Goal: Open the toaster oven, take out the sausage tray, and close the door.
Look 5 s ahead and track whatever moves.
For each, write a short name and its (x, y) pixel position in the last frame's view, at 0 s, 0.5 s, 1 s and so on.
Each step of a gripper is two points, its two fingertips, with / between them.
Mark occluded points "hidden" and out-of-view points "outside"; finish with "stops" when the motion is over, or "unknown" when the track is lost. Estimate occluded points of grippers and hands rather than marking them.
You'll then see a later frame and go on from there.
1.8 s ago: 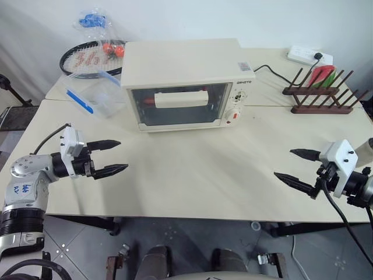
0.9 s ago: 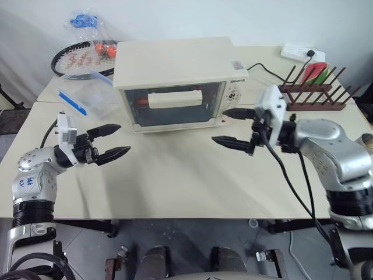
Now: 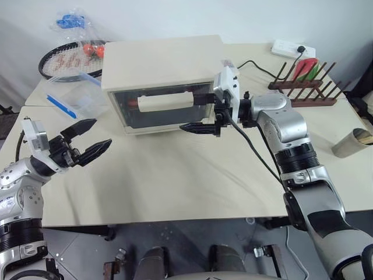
glass toaster oven door: (164, 108) (163, 118) (166, 120) (170, 128) (171, 136) (173, 143) (173, 150) (170, 151) stops
metal tray with sausages: (161, 95) (159, 94) (162, 94) (165, 93) (167, 93) (169, 93) (169, 93) (163, 94) (160, 94) stops
left gripper: (97, 120)/(112, 140) (90, 113)/(106, 131) (113, 106)/(115, 108) (138, 116)/(139, 118) (142, 129)/(143, 131) (145, 142)/(146, 143) (147, 148)/(148, 150) (127, 137)/(129, 139) (109, 137)/(112, 139) (105, 138)/(107, 140) (103, 134)/(110, 140)
right gripper: (184, 100)/(179, 127) (183, 120)/(180, 149) (185, 121)/(178, 152) (192, 134)/(188, 164) (198, 127)/(192, 158) (204, 120)/(197, 152) (204, 118)/(194, 145) (188, 104)/(179, 122) (180, 93)/(177, 106) (177, 101)/(176, 105) (176, 101)/(176, 104)

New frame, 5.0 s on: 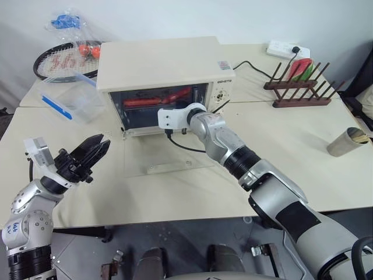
metal tray with sausages: (158, 94) (158, 97) (158, 102) (159, 107) (159, 109) (160, 109) (161, 109) (160, 115) (162, 120) (166, 123) (169, 124)
left gripper: (103, 134)/(110, 140) (106, 131)/(119, 141) (108, 131)/(124, 143) (109, 135)/(124, 145) (109, 135)/(125, 144) (111, 136)/(126, 144) (112, 136)/(128, 143) (112, 136)/(128, 144) (112, 137)/(126, 145) (112, 137)/(126, 143) (112, 135)/(126, 141)
right gripper: (176, 101)/(176, 104) (176, 105)/(176, 107) (177, 110)/(176, 112) (178, 116)/(177, 118) (179, 117)/(178, 119) (180, 118)/(179, 120) (181, 119)/(180, 121) (181, 126)/(180, 127) (182, 130)/(181, 132) (186, 134)/(185, 135) (189, 136)/(189, 138)

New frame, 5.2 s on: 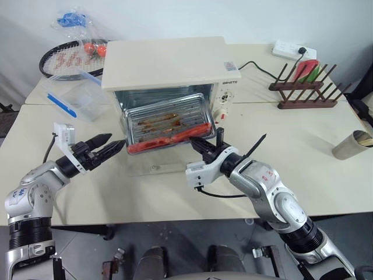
metal tray with sausages: (170, 124) (167, 136) (166, 138) (166, 139) (167, 144) (170, 153) (169, 157) (153, 157) (125, 170) (92, 178) (60, 185)
left gripper: (112, 134)/(126, 140) (120, 141)/(130, 143) (128, 144)/(132, 143) (134, 143)/(136, 141) (139, 147)/(140, 146) (142, 154)/(143, 153) (142, 158)/(143, 156) (125, 157)/(126, 155) (97, 177)/(97, 174) (65, 191)/(64, 188) (33, 205)/(31, 202)
right gripper: (190, 137)/(190, 139) (191, 146)/(190, 149) (193, 148)/(192, 150) (193, 148)/(193, 150) (193, 152)/(193, 155) (193, 161)/(194, 167) (196, 165)/(202, 186) (228, 166)/(234, 195) (223, 161)/(225, 176) (212, 160)/(214, 168) (200, 159)/(202, 161)

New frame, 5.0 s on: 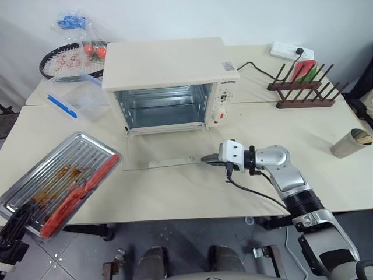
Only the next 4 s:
glass toaster oven door: (169, 149) (167, 131) (164, 108) (166, 108) (169, 107) (174, 107) (178, 107) (165, 108) (166, 108)
metal tray with sausages: (60, 185) (58, 187) (64, 187) (112, 183) (164, 179) (187, 179) (191, 180) (183, 180) (184, 180)
left gripper: (33, 205)/(31, 202) (35, 205)/(33, 203) (45, 205)/(43, 202) (90, 191)/(90, 189) (139, 177)/(141, 175) (162, 169)/(165, 165) (163, 166)/(170, 158) (135, 164)/(142, 164) (108, 169)/(112, 190)
right gripper: (200, 159)/(202, 161) (200, 139)/(201, 141) (199, 114)/(200, 117) (210, 125)/(210, 127) (224, 147)/(224, 149) (235, 156)/(236, 159) (244, 155)/(245, 158) (252, 157)/(252, 162) (259, 151)/(258, 175)

